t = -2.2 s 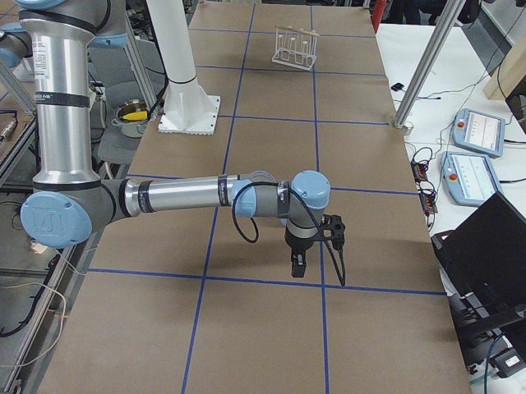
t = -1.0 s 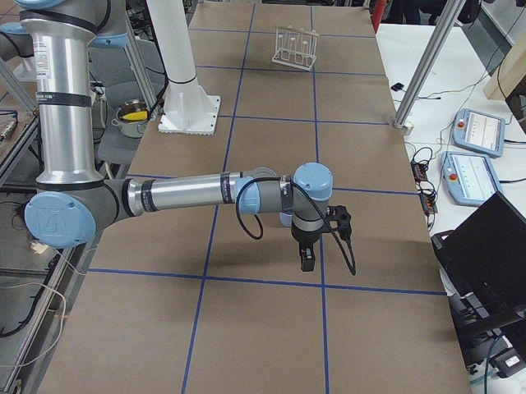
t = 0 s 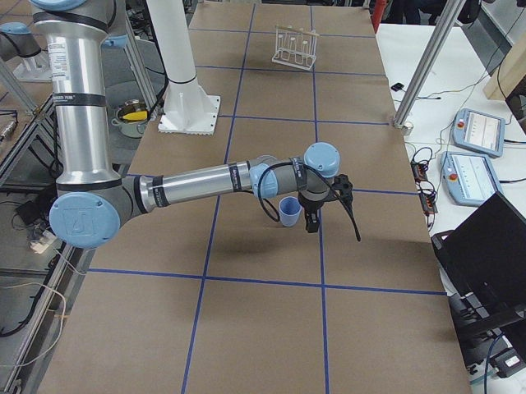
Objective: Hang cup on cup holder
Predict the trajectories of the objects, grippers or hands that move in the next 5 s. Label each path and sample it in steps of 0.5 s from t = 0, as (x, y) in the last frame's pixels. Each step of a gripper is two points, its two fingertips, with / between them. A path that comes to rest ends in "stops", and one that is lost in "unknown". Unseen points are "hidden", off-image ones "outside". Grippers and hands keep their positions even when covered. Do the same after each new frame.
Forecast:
light blue cup: (289, 212) (289, 212) (289, 212) (289, 212) (289, 212) (290, 211) (295, 194) (298, 156) (300, 117) (303, 78) (287, 62)
robot's left gripper: outside outside outside outside outside outside outside outside outside (322, 2)/(323, 1) (309, 17)/(311, 8)
robot's right gripper: (304, 204)/(309, 229) (296, 196)/(301, 219) (292, 200)/(296, 223) (289, 205)/(293, 227) (286, 208)/(290, 229) (289, 220)/(290, 223) (296, 203)/(296, 204) (310, 159)/(310, 160) (313, 112)/(314, 113) (307, 89)/(307, 90) (289, 73)/(289, 74)

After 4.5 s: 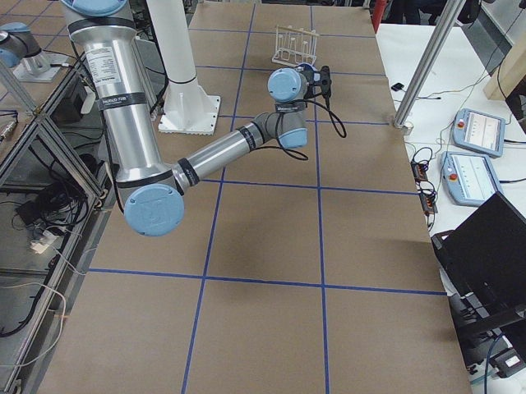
light blue cup: (303, 75) (285, 61) (272, 49) (266, 43) (260, 36) (257, 34) (257, 34) (257, 34) (257, 35) (260, 34) (264, 32)
robot's left gripper: (322, 3)/(322, 1) (308, 18)/(310, 9) (296, 26)/(301, 11) (278, 39)/(285, 21) (270, 41)/(277, 22) (265, 42)/(272, 22) (260, 43)/(268, 23) (256, 43)/(264, 23) (254, 43)/(261, 25) (253, 40)/(259, 25) (258, 38)/(263, 23)
robot's right gripper: (306, 88)/(306, 89) (287, 71)/(287, 73) (268, 60)/(268, 61) (258, 53)/(258, 55) (257, 46)/(257, 47) (257, 46)/(257, 47) (257, 45)/(257, 47) (257, 46)/(257, 47) (257, 45)/(257, 47) (256, 40)/(257, 58) (258, 48)/(259, 71)

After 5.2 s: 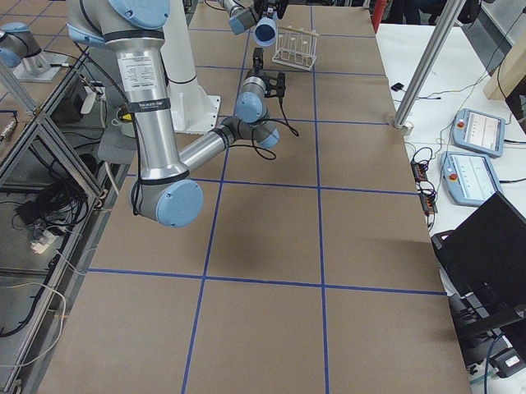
light blue cup: (265, 31) (286, 29) (307, 27) (311, 21) (312, 14) (313, 8) (306, 12) (300, 16) (303, 21) (306, 25) (309, 30)
robot's left gripper: (264, 36)/(270, 21) (287, 34)/(291, 19) (306, 29)/(308, 20) (318, 18)/(319, 14) (318, 10)/(318, 9) (312, 0)/(312, 3) (304, 0)/(304, 5) (301, 8)/(301, 13) (307, 15)/(306, 21) (311, 17)/(310, 24) (311, 21)/(310, 28)
robot's right gripper: (261, 52)/(262, 75) (288, 76)/(288, 100) (320, 127)/(328, 151) (334, 173)/(347, 196) (320, 218)/(331, 243) (308, 239)/(315, 266) (297, 233)/(302, 259) (302, 229)/(309, 254) (300, 227)/(306, 253) stops

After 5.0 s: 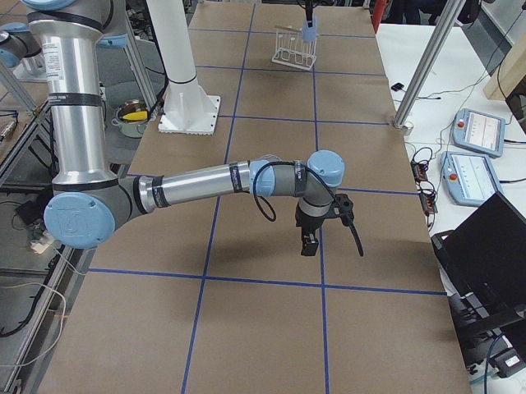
light blue cup: (309, 30) (307, 37) (305, 45) (303, 52) stops
robot's left gripper: (311, 20)/(310, 27) (309, 25)/(308, 32) (309, 28)/(308, 36) (309, 24)/(307, 34) (316, 2)/(313, 12) outside outside outside stops
robot's right gripper: (299, 227)/(304, 253) (299, 230)/(303, 256) (299, 230)/(303, 257) (299, 229)/(304, 256) (300, 232)/(303, 259) (298, 238)/(301, 266) (296, 240)/(298, 269) stops

